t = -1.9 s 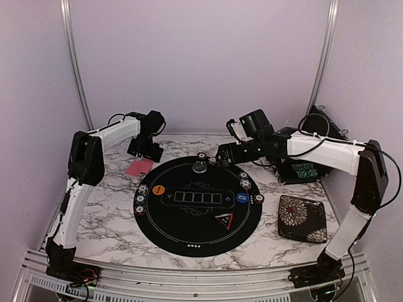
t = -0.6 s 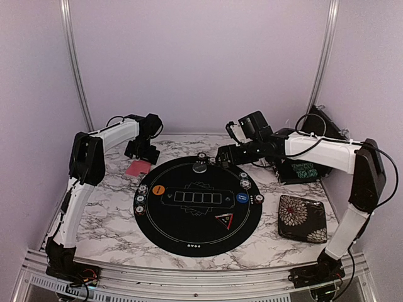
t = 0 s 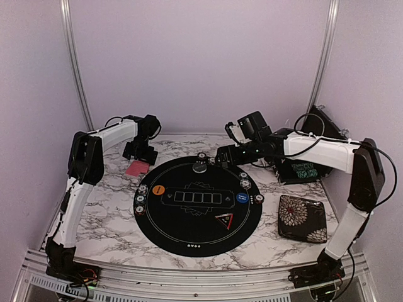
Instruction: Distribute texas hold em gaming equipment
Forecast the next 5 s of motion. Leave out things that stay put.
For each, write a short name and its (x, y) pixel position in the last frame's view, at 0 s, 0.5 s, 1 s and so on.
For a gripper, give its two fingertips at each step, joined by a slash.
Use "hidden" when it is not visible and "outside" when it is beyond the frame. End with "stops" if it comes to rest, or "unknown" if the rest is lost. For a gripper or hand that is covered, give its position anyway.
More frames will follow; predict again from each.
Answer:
left gripper: (127, 158)/(152, 164) (125, 159)/(151, 165) (123, 160)/(149, 165) (122, 162)/(147, 167) (122, 165)/(144, 168) (122, 167)/(142, 170) (122, 168)/(141, 172) (122, 169)/(140, 173) (123, 170)/(139, 174) (124, 170)/(138, 175) (127, 170)/(138, 176)

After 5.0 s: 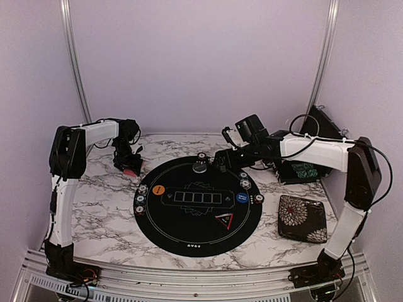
red-backed card deck: (135, 168) (135, 168) (135, 168) (136, 168) (136, 167) (137, 166) (138, 164) (141, 164) (150, 171) (165, 178) (174, 185)
red-backed playing card: (135, 167) (135, 167) (135, 167) (136, 167) (136, 167) (137, 165) (138, 163) (141, 163) (150, 169) (166, 177) (175, 184)
left gripper: (127, 170)/(138, 176) (131, 171)/(138, 176) (134, 173)/(139, 176) (135, 173)/(139, 176) (135, 173)/(140, 176) (136, 171)/(141, 174) (137, 170)/(142, 172) (141, 170)/(145, 172) (150, 176)/(154, 177) (165, 184)/(169, 184) (174, 192)/(178, 190)
right gripper: (213, 162)/(220, 171) (213, 162)/(220, 171) (213, 162)/(220, 171) (212, 161)/(219, 170) (211, 160)/(218, 169) (211, 161)/(218, 170) (211, 162)/(217, 171) (211, 163)/(217, 172) (210, 164)/(216, 173) (209, 164)/(214, 174) (204, 171)/(208, 179)

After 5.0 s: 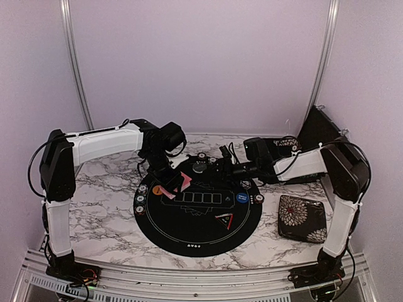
red-backed playing card: (176, 184) (179, 189) (180, 189) (180, 189) (180, 189) (180, 189) (180, 189) (180, 189) (180, 189) stops
right gripper: (203, 171)/(208, 179) (200, 176)/(204, 183) (196, 178)/(200, 186) (194, 180)/(197, 187) (193, 181)/(196, 187) (192, 182)/(195, 187) (192, 183)/(194, 187) (192, 184)/(193, 186) stops

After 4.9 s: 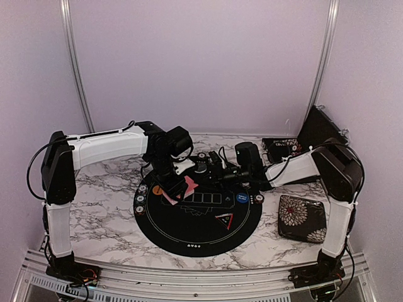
red-backed playing card: (183, 187) (183, 187) (182, 186) (183, 185) (187, 183) (193, 180) (198, 178) (205, 177) (216, 179) (225, 183) (229, 186)
right gripper: (194, 182)/(195, 183) (193, 182)/(194, 183) (193, 181)/(194, 182) (194, 180)/(195, 181) (198, 178)/(199, 179) (203, 174)/(205, 176) (209, 173)/(211, 175) (216, 172)/(217, 174) (228, 175)/(229, 177) (237, 178)/(238, 180) (240, 182)/(242, 183)

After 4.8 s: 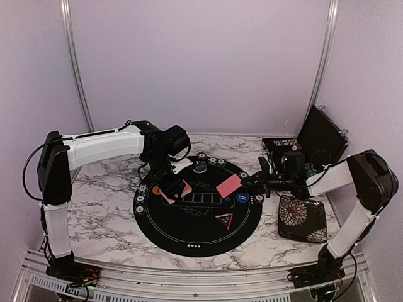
red-backed playing card: (229, 186) (229, 187) (230, 188) (230, 186) (230, 182) (230, 181) (231, 182) (237, 189) (245, 200) (249, 208) (250, 212)
right gripper: (241, 181)/(242, 183) (240, 182)/(242, 184) (240, 183)/(241, 185) (240, 181)/(241, 183) (240, 177)/(241, 179) (240, 176)/(241, 178) (240, 177)/(242, 179) (247, 185)/(249, 186) (255, 196)/(257, 197) (260, 204)/(261, 206) (259, 207)/(261, 210)

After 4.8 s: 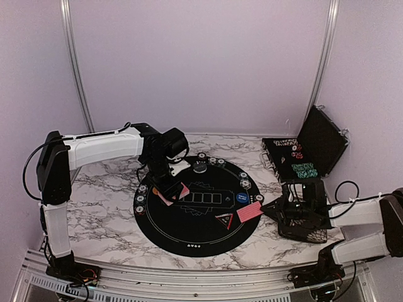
right gripper: (260, 208)/(261, 209) (258, 207)/(261, 211) (256, 206)/(261, 212) (242, 201)/(248, 208) (220, 193)/(225, 200) (198, 185)/(202, 192) (185, 182)/(189, 189) (181, 184)/(186, 189) (180, 184)/(184, 189) stops

